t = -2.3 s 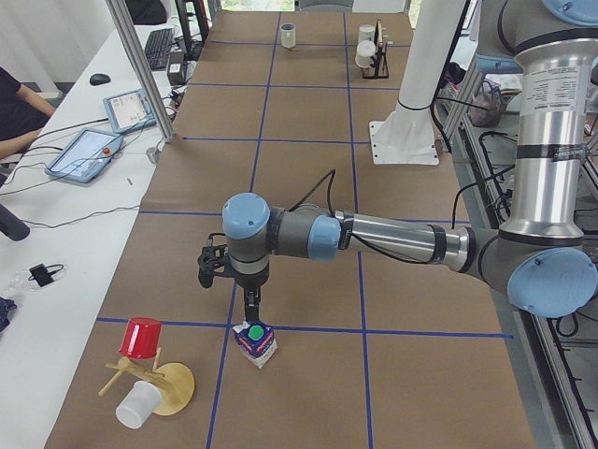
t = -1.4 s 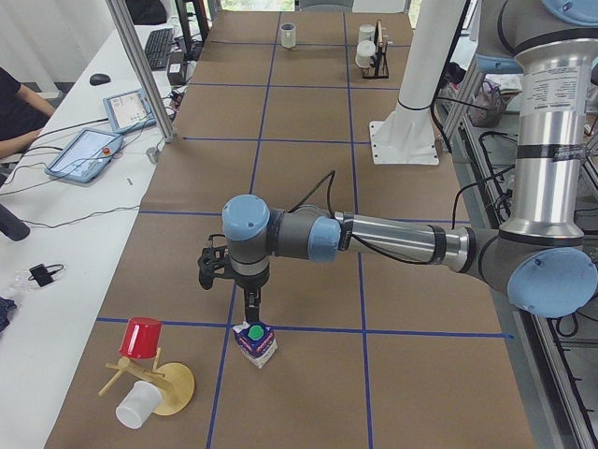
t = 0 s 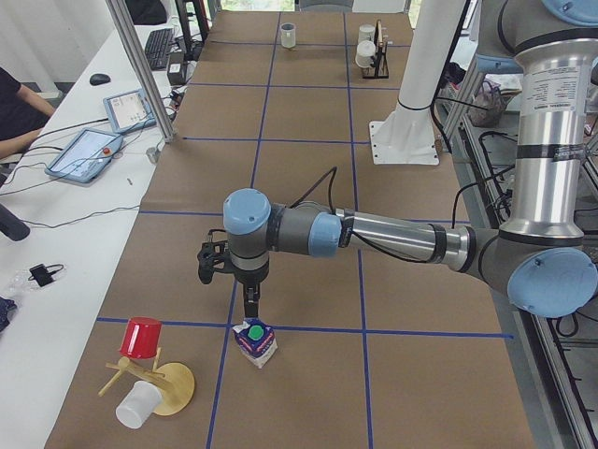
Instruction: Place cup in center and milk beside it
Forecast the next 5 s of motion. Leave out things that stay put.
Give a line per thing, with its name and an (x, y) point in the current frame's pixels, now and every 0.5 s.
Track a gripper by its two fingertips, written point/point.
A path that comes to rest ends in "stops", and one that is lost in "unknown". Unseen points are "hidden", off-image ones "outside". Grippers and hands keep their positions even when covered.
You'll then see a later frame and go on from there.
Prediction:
white mug: (288, 36) (288, 36) (288, 36) (288, 36) (288, 36) (288, 36) (288, 36) (288, 36) (277, 29) (265, 23) (255, 41)
left gripper: (250, 317)/(251, 309) (243, 311)/(244, 302) (235, 305)/(237, 297) stops
right gripper: outside outside outside (287, 16)/(288, 13) (283, 19)/(286, 17) (284, 23)/(286, 20) (286, 26)/(287, 23) (288, 29)/(289, 27) (278, 22)/(278, 20) (267, 15)/(267, 12) (257, 32)/(258, 30)

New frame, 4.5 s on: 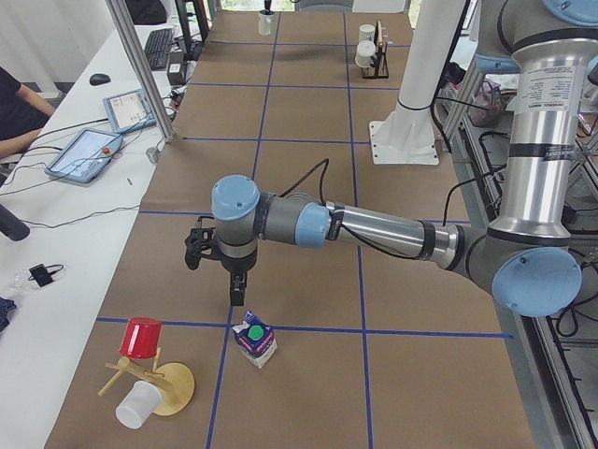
white mug: (265, 22) (256, 41) (258, 66) (272, 91) (271, 107) (267, 114) (265, 117) stops
left gripper: (236, 306)/(237, 297) (237, 307)/(238, 299) (238, 308)/(239, 300) (238, 309)/(240, 300) (238, 311)/(240, 302) (238, 312)/(240, 303) (238, 312)/(240, 304) (238, 312)/(239, 304) (233, 311)/(238, 303) (232, 319)/(244, 310) (230, 332)/(248, 321)
right gripper: (267, 15)/(267, 12) (257, 32)/(258, 29) (260, 57)/(261, 54) (273, 82)/(274, 79) (270, 97)/(273, 95) (266, 104)/(270, 100) (263, 106)/(269, 102) (261, 108)/(268, 104) (256, 99)/(266, 93) (256, 75)/(265, 68) (258, 59)/(264, 50)

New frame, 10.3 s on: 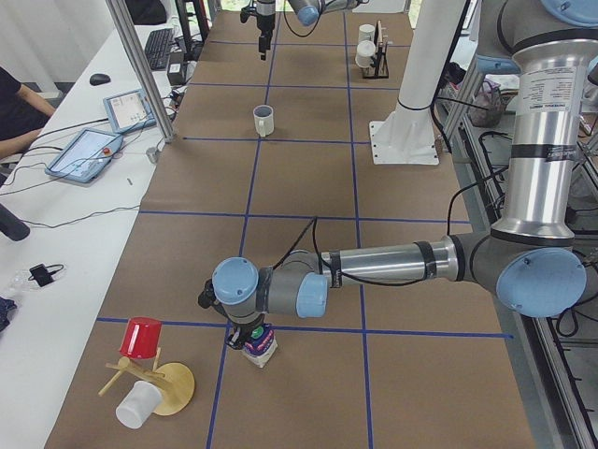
blue and white milk carton: (256, 342) (242, 304) (222, 239) (238, 178) (249, 152) (258, 139) (265, 129) stops
left gripper: (235, 348)/(249, 337) (218, 302)/(232, 293) (203, 230)/(216, 224) (225, 166)/(232, 161) (239, 139)/(244, 134) (251, 125)/(254, 120) (259, 114)/(261, 110) (261, 112)/(262, 107) (248, 159)/(251, 153) (234, 210)/(239, 204) (225, 259)/(231, 251)
right gripper: (263, 60)/(268, 51) (262, 54)/(267, 45) (262, 46)/(265, 38) (262, 37)/(264, 29) (262, 34)/(264, 26) (262, 33)/(264, 26) (263, 32)/(265, 25) (264, 30)/(266, 23) (268, 29)/(270, 22) (272, 29)/(274, 21) (277, 27)/(279, 19)

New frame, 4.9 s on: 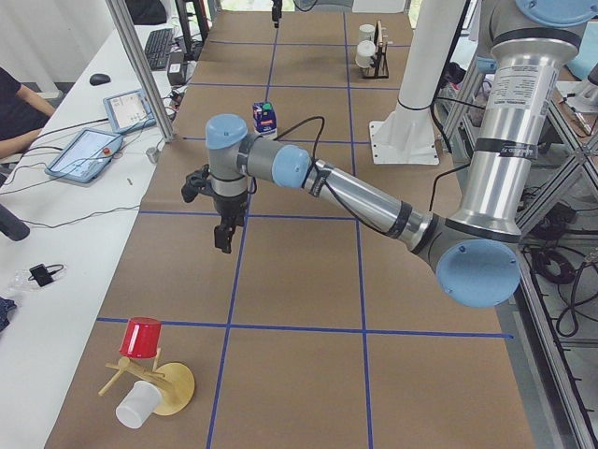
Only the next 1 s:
left gripper: (222, 252)/(229, 244) (237, 286)/(241, 278) (251, 321)/(253, 313)
right gripper: (276, 28)/(278, 21) (281, 22)/(283, 15) (287, 16)/(288, 10)

